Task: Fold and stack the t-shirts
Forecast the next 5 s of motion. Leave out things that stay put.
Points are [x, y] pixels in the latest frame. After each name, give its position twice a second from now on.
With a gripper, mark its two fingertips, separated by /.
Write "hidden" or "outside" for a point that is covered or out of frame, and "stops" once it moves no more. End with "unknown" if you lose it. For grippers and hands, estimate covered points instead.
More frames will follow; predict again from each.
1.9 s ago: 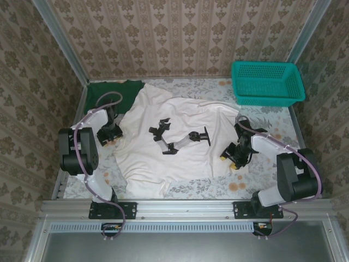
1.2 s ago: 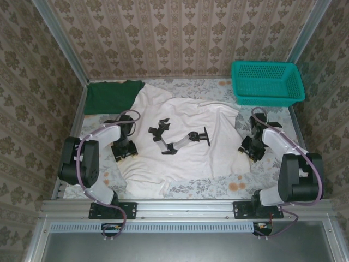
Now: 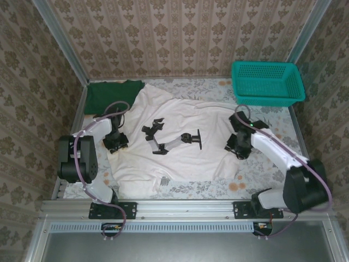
white printed t-shirt: [168, 141] [168, 141] [168, 141] [168, 141] [170, 140] [172, 136] [172, 135] [172, 135] [172, 131] [172, 126] [172, 124]
robot's left gripper: [116, 152]/[122, 149] [122, 153]/[131, 151] [125, 179]/[134, 177] [126, 194]/[131, 192] [130, 189]/[130, 189] [135, 145]/[135, 145] [138, 143]/[138, 143] [138, 145]/[138, 145] [133, 129]/[133, 129] [136, 109]/[146, 105] [106, 143]/[117, 136]
robot's right gripper: [229, 151]/[236, 155] [235, 173]/[240, 176] [235, 173]/[235, 173] [236, 170]/[236, 170] [238, 170]/[238, 171] [238, 156]/[240, 157] [232, 174]/[238, 178] [233, 176]/[233, 177] [233, 151]/[234, 151] [229, 122]/[237, 126] [231, 146]/[240, 152]

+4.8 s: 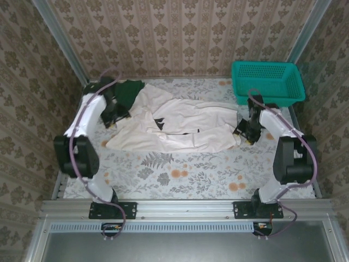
robot's left gripper: [114, 125]/[127, 119] [106, 151]/[115, 143] [113, 149]/[113, 148] [104, 144]/[105, 144] [105, 144]/[105, 144] [103, 145]/[103, 145] stops
robot's right gripper: [236, 136]/[245, 141] [231, 145]/[240, 151] [233, 142]/[236, 144] [250, 139]/[255, 142] [225, 149]/[233, 151] [239, 151]/[245, 152] [238, 145]/[242, 148] [230, 157]/[233, 160] [229, 155]/[232, 157] [231, 155]/[232, 155] [237, 159]/[238, 159]

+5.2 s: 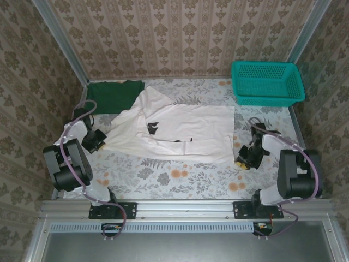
white printed t-shirt: [168, 129] [168, 129] [168, 129] [168, 129] [168, 129] [169, 130] [169, 130] [169, 130] [169, 130] [169, 132] [169, 144]
robot's left gripper: [101, 147]/[101, 147] [94, 140]/[102, 133] [105, 145]/[113, 140] [102, 153]/[110, 147] [101, 153]/[109, 148] [98, 155]/[106, 149] [96, 158]/[104, 152] [93, 159]/[102, 152] [112, 130]/[120, 127] [122, 150]/[130, 147] [123, 175]/[131, 169]
robot's right gripper: [238, 165]/[241, 167] [239, 145]/[243, 150] [225, 135]/[228, 137] [226, 136]/[230, 138] [227, 135]/[227, 135] [230, 150]/[230, 150] [236, 149]/[236, 149] [235, 142]/[241, 145] [209, 135]/[214, 138] [207, 157]/[212, 159] [223, 164]/[231, 171]

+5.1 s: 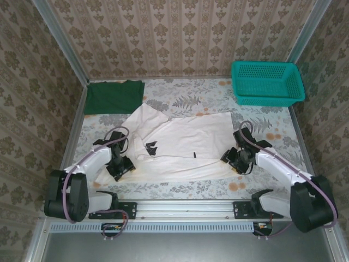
robot's left gripper: [122, 177]/[130, 172] [117, 153]/[123, 148] [117, 153]/[121, 148] [116, 154]/[121, 148] [116, 155]/[121, 148] [115, 156]/[120, 150] [113, 157]/[118, 152] [111, 158]/[116, 153] [104, 142]/[113, 135] [124, 170]/[130, 166] [121, 178]/[127, 175]
robot's right gripper: [224, 162]/[232, 168] [165, 139]/[173, 139] [130, 156]/[138, 151] [137, 159]/[144, 153] [139, 160]/[144, 156] [142, 155]/[143, 155] [152, 141]/[152, 141] [159, 138]/[161, 137] [180, 138]/[188, 137] [222, 158]/[226, 161] [227, 171]/[232, 175]

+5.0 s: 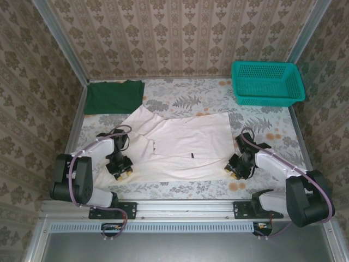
robot's left gripper: [121, 178]/[127, 175] [117, 180]/[123, 177] [125, 115]/[134, 112] [140, 102]/[147, 101] [140, 109]/[148, 108] [142, 108]/[145, 108] [146, 108]/[146, 108] [147, 106]/[147, 106] [147, 107]/[147, 107] [147, 105]/[147, 105] [143, 104]/[143, 104]
robot's right gripper: [227, 171]/[232, 175] [231, 179]/[234, 183] [225, 139]/[231, 145] [226, 119]/[232, 124] [225, 120]/[231, 125] [225, 118]/[230, 122] [225, 118]/[229, 120] [224, 114]/[229, 117] [221, 115]/[226, 116] [225, 116]/[225, 116] [224, 113]/[224, 114]

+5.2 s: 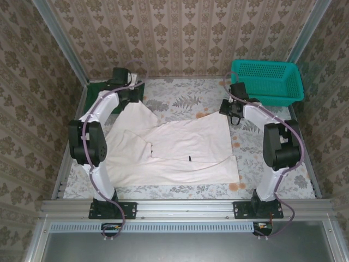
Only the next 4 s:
white printed t-shirt: [163, 150] [163, 149] [162, 149] [162, 150] [163, 152] [164, 156] [164, 159] stops
robot's left gripper: [136, 96]/[136, 96] [128, 104]/[128, 104] [122, 93]/[122, 93] [123, 100]/[124, 100] [112, 112]/[113, 112] [94, 155]/[97, 153] [95, 157]/[104, 149] [101, 142]/[109, 135] [110, 137]/[115, 132]
robot's right gripper: [225, 110]/[225, 110] [227, 116]/[228, 116] [229, 117]/[230, 118] [230, 120]/[230, 120] [233, 126]/[234, 127] [240, 137]/[240, 137] [239, 138]/[243, 142] [220, 136]/[222, 137] [218, 137]/[220, 138]

